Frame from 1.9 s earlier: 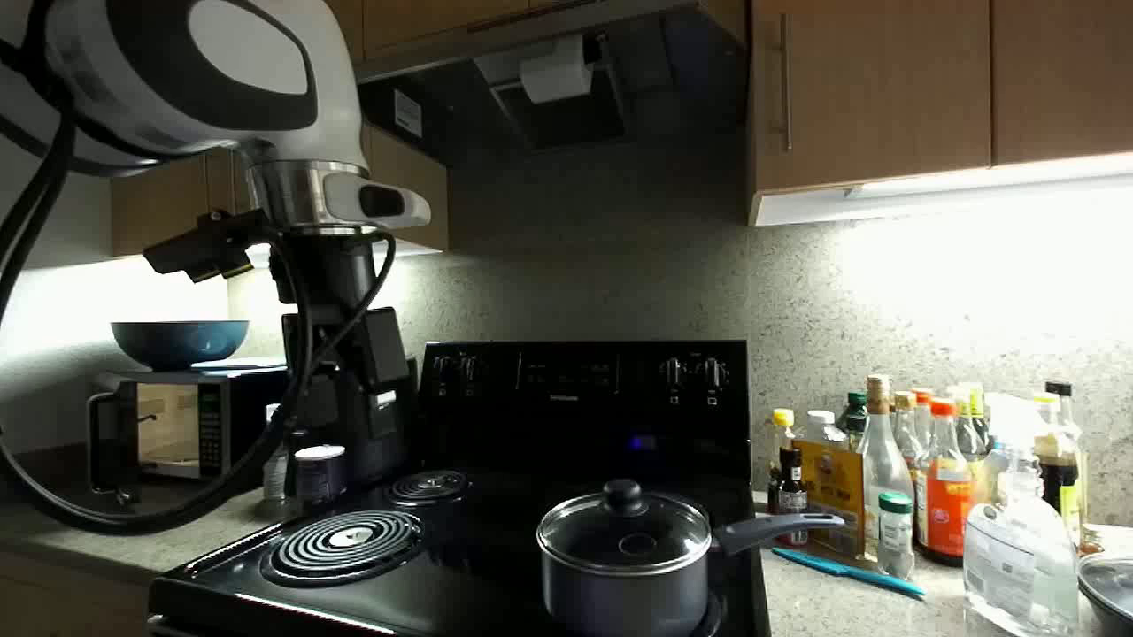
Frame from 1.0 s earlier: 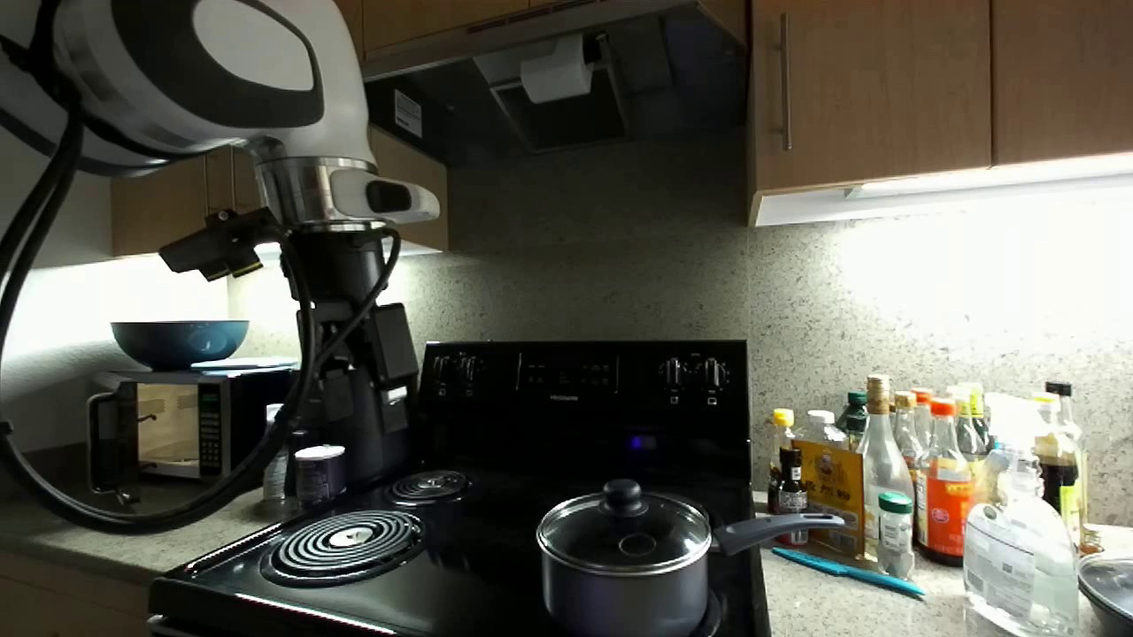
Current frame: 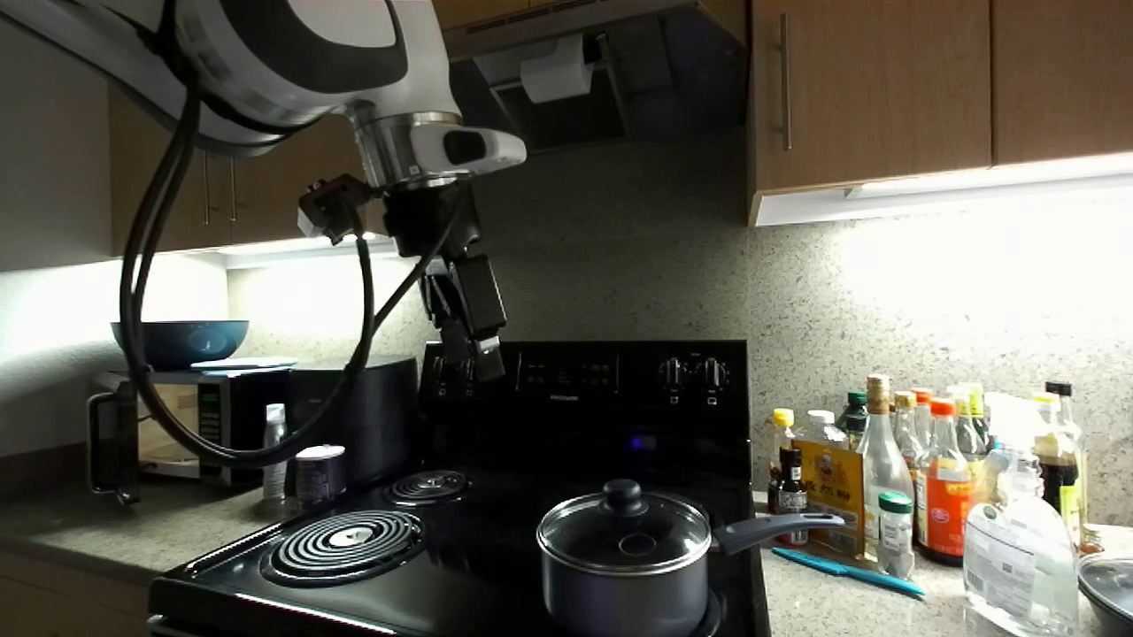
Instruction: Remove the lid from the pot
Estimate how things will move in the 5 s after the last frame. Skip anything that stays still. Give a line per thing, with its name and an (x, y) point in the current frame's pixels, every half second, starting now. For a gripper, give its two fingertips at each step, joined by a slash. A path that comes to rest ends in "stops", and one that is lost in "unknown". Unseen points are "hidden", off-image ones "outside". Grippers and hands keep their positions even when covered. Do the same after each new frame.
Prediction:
gripper: (494, 378)/(464, 363) (500, 404)/(473, 386) (514, 430)/(491, 409) (519, 435)/(497, 412) (550, 465)/(528, 437) (549, 464)/(527, 437) (595, 453)/(577, 424) (619, 455)/(603, 426) (622, 465)/(608, 436) (616, 483)/(603, 459) (617, 484)/(605, 461)

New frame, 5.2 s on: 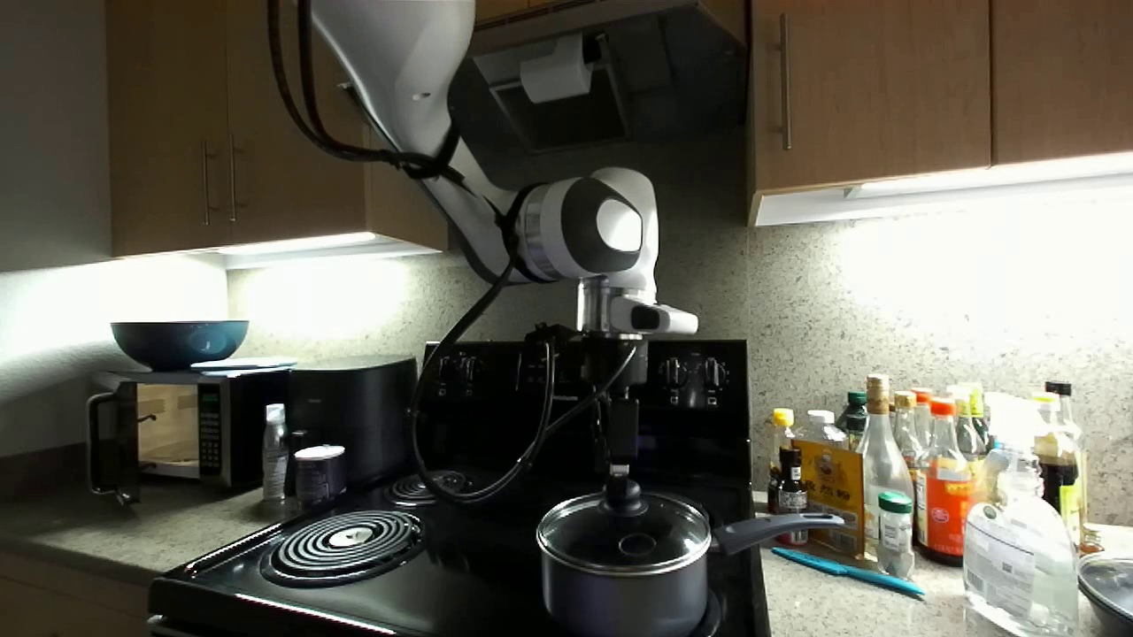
glass pot lid with black knob: (623, 529) (623, 529) (623, 529) (623, 529) (623, 529) (624, 529) (625, 530) (621, 524) (605, 501) (590, 484) (572, 471)
gripper: (618, 497)/(606, 474) (618, 526)/(607, 504) (618, 519)/(607, 501) (621, 517)/(608, 495) (629, 513)/(616, 490) (629, 514)/(617, 493) (626, 512)/(619, 500) (622, 511)/(615, 498) (602, 475)/(596, 462) (601, 472)/(594, 458) (571, 454)/(563, 443)

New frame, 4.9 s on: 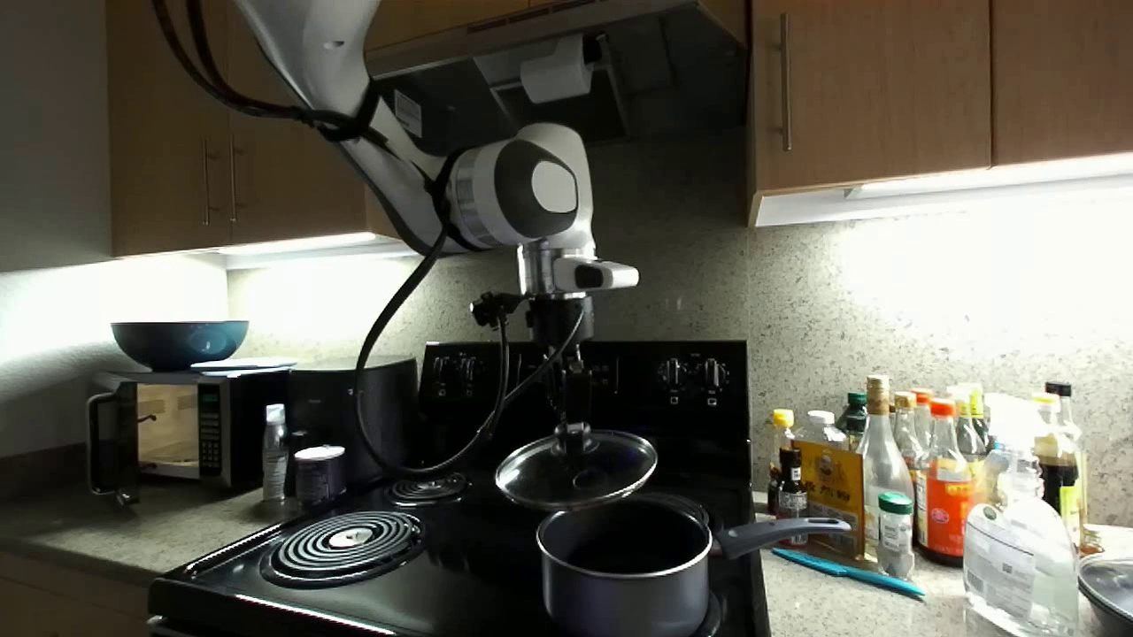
glass pot lid with black knob: (575, 469) (550, 487) (538, 490) (495, 509) (465, 528) (464, 532) (468, 544) (469, 551) (475, 551) (484, 547) (493, 542)
gripper: (578, 451)/(570, 439) (553, 470)/(544, 459) (541, 473)/(531, 464) (501, 486)/(486, 484) (471, 505)/(454, 507) (471, 511)/(453, 512) (477, 528)/(456, 529) (480, 532)/(457, 531) (486, 535)/(464, 533) (509, 529)/(488, 526) (521, 524)/(501, 521)

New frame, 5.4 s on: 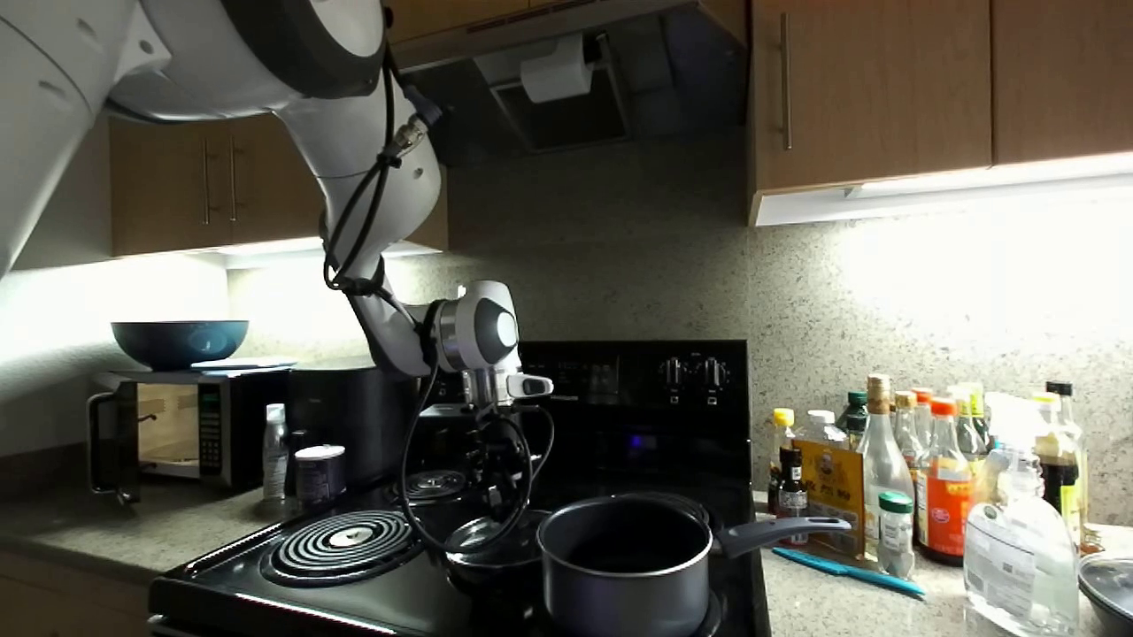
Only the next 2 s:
gripper: (522, 524)/(501, 521) (529, 526)/(508, 520) (537, 519)/(499, 512) (500, 450)/(462, 452) (501, 454)/(464, 456)

